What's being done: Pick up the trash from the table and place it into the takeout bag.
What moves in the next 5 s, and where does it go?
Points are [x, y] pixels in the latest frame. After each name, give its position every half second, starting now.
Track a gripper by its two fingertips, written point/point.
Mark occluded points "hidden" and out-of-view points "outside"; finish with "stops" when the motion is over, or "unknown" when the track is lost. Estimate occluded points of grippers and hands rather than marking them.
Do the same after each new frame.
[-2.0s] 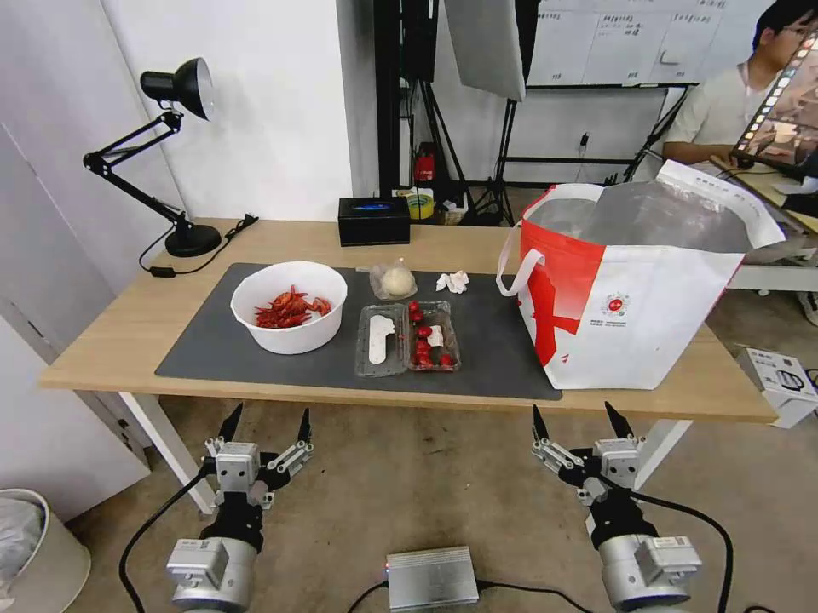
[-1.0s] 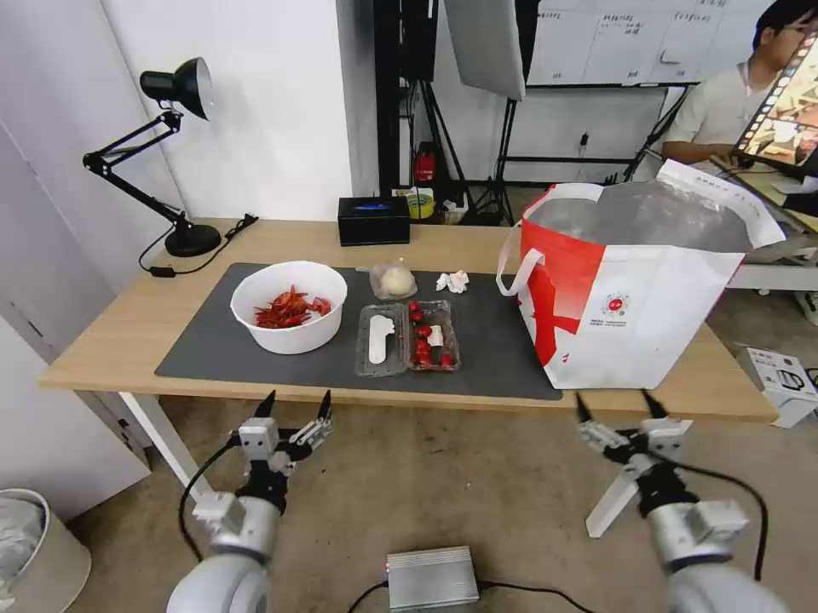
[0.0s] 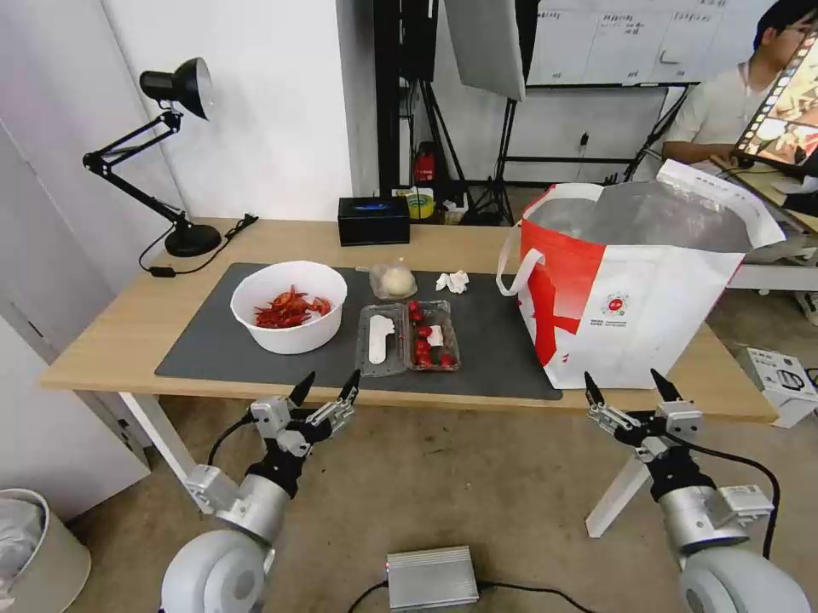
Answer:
clear plastic box of cherry tomatoes: [408, 338] [408, 338] [408, 338] [408, 338] [408, 338] [408, 338] [408, 338] [408, 334] [416, 331] [427, 328] [431, 330]
robot's left gripper: [312, 376]/[358, 373] [346, 371]/[385, 363] [373, 380]/[403, 359] [381, 375]/[406, 346] [400, 380]/[424, 348] [399, 381]/[423, 348] [395, 376]/[421, 342] [385, 370]/[415, 341] [390, 353]/[420, 327] [406, 338]/[440, 319] [427, 329]/[454, 326]
robot's right gripper: [649, 373]/[586, 376] [646, 373]/[584, 377] [647, 377]/[585, 379] [652, 377]/[590, 378] [654, 379]/[592, 379] [658, 380]/[596, 379] [657, 384]/[596, 382] [654, 388]/[594, 386] [653, 390]/[593, 388] [647, 390]/[588, 387] [634, 384]/[577, 379]

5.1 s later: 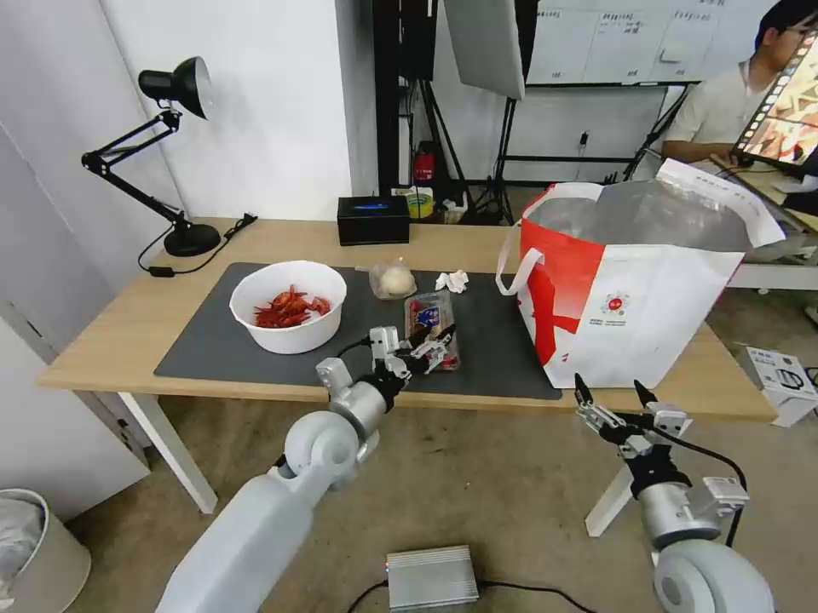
robot's left gripper: [431, 327]/[454, 326] [433, 335]/[434, 335] [450, 339]/[450, 339] [436, 341]/[436, 341] [435, 337]/[435, 337] [436, 347]/[436, 347] stops
robot's right gripper: [631, 383]/[575, 377] [604, 377]/[556, 367] [579, 365]/[544, 343] [553, 351]/[524, 324] [530, 340]/[504, 312] [495, 329]/[471, 300] [472, 327]/[448, 298] [458, 331]/[435, 301] [450, 330]/[427, 298] [443, 330]/[420, 299] [436, 328]/[416, 303]

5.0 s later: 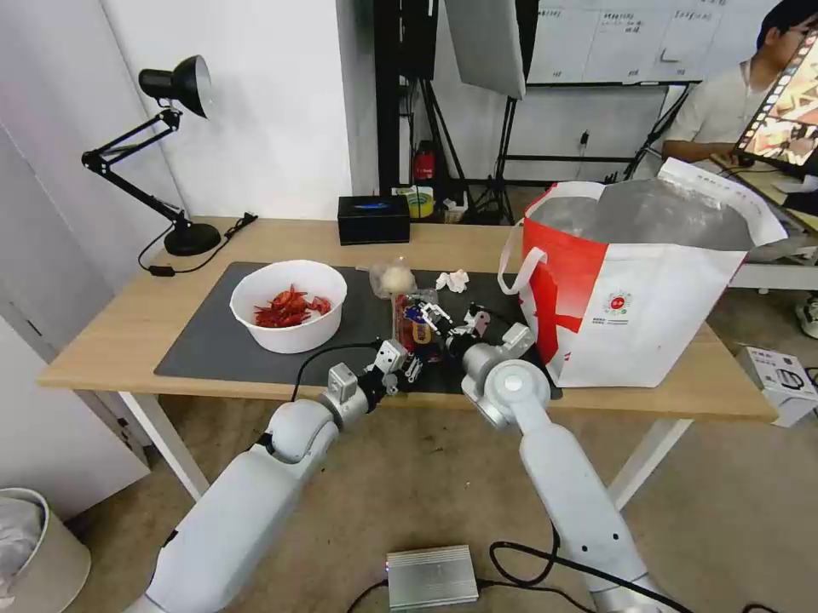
clear plastic box of cherry tomatoes: [417, 326] [412, 323] [413, 328] [415, 330] [418, 331] [426, 331] [439, 319] [458, 278] [523, 221] [617, 165] [681, 156]
robot's left gripper: [436, 345]/[436, 345] [437, 345]/[437, 346] [438, 344]/[440, 345] [426, 333]/[449, 351] [396, 329]/[436, 360] [350, 330]/[392, 360] [318, 338]/[361, 365] [294, 338]/[339, 362] [279, 337]/[325, 358] [255, 336]/[303, 354] [253, 340]/[301, 356]
robot's right gripper: [436, 328]/[416, 303] [428, 322]/[421, 313] [426, 319]/[426, 319] [429, 321]/[429, 321] [430, 324]/[430, 324] [438, 322]/[438, 321] [455, 306]/[455, 306] [463, 264]/[463, 264] [547, 177]/[547, 177] [653, 136]/[653, 136] [756, 134]/[756, 133]

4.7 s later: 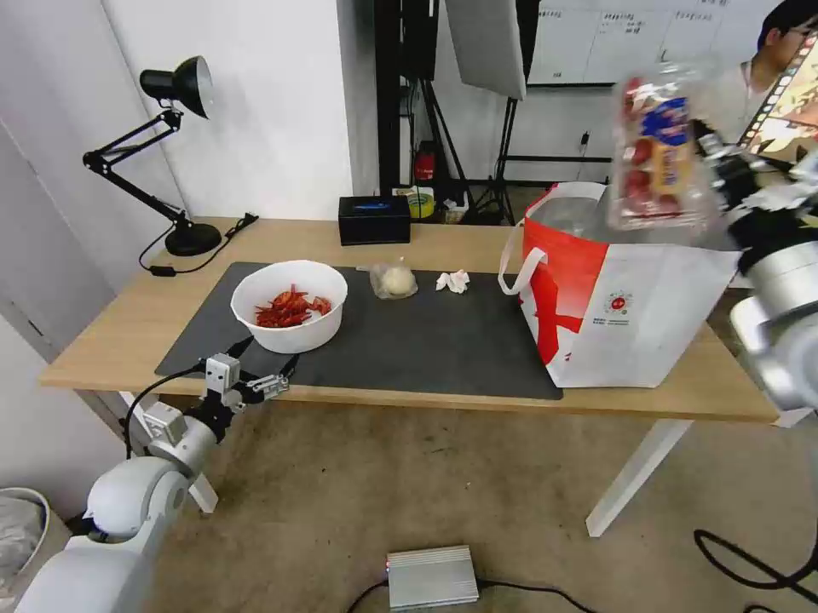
clear plastic box of cherry tomatoes: [662, 148] [694, 161] [693, 186] hidden hidden hidden hidden hidden hidden hidden hidden
robot's left gripper: [251, 338]/[298, 355] [255, 341]/[303, 357] [255, 345]/[302, 361] [258, 344]/[305, 361] [260, 348]/[308, 364] [260, 349]/[308, 365] [255, 352]/[304, 367] [248, 351]/[298, 365] [237, 355]/[288, 366] [224, 361]/[275, 369] [220, 369]/[271, 376]
robot's right gripper: [690, 131]/[690, 130] [751, 148]/[751, 147] [714, 177]/[714, 177] [698, 199]/[698, 195] [693, 212]/[694, 175] [677, 190]/[668, 142] [610, 200]/[581, 178] [559, 280]/[516, 274] [564, 321]/[517, 316] [549, 356]/[499, 353] [533, 366]/[483, 364]

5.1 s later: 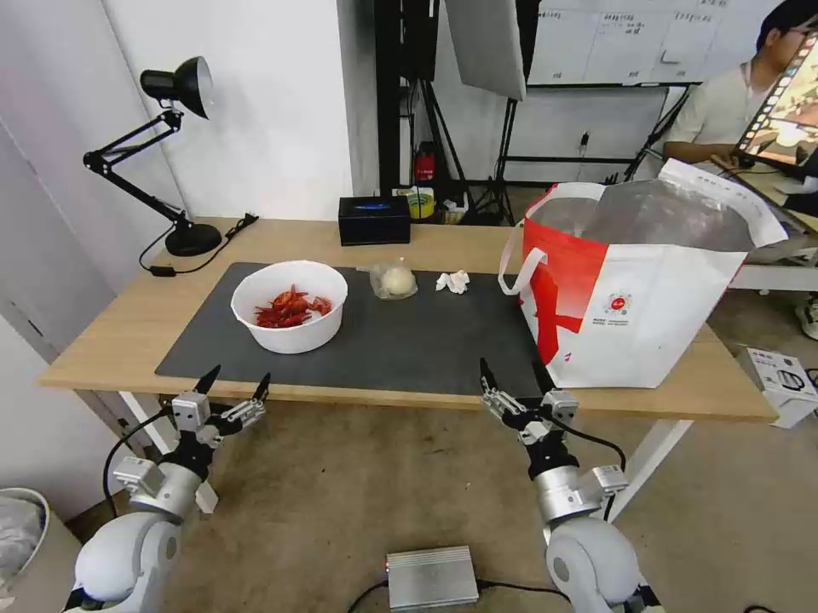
robot's right gripper: [532, 365]/[482, 363] [521, 357]/[472, 356] [504, 329]/[456, 328] [485, 293]/[441, 287] [481, 259]/[436, 251] [490, 252]/[446, 242] [478, 256]/[435, 248] [480, 257]/[437, 250] [474, 266]/[433, 261] [472, 272]/[433, 267] [464, 276]/[445, 273]

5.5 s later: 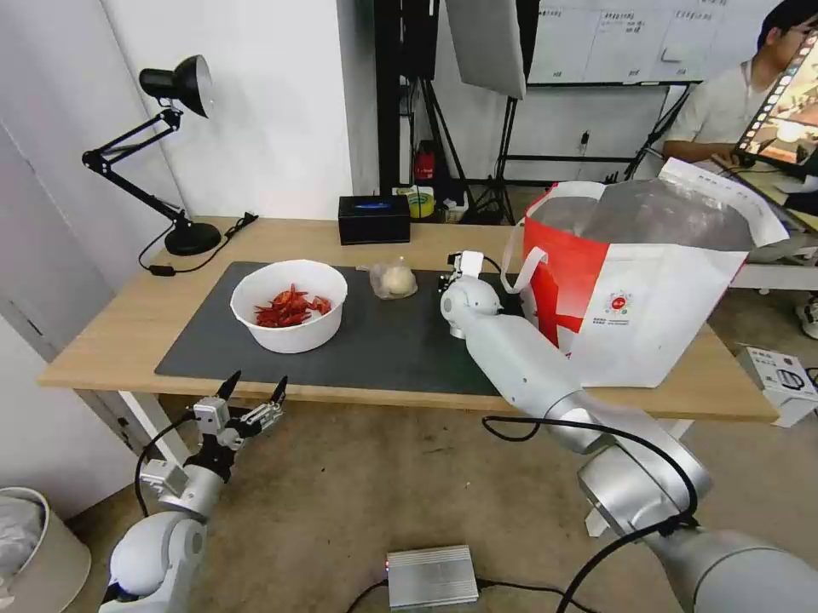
crumpled white tissue: hidden hidden hidden hidden [427, 181] [452, 138] [598, 51] [723, 68] [715, 125] [696, 184] [675, 220]
robot's right gripper: [455, 278]/[455, 278] [452, 272]/[452, 271] [452, 246]/[452, 246] [436, 217]/[436, 217] [425, 178]/[424, 178] [453, 133]/[453, 133] [591, 50]/[590, 50] [715, 72]/[715, 72] [713, 131]/[713, 131] [698, 172]/[694, 171] [717, 182]/[682, 172]

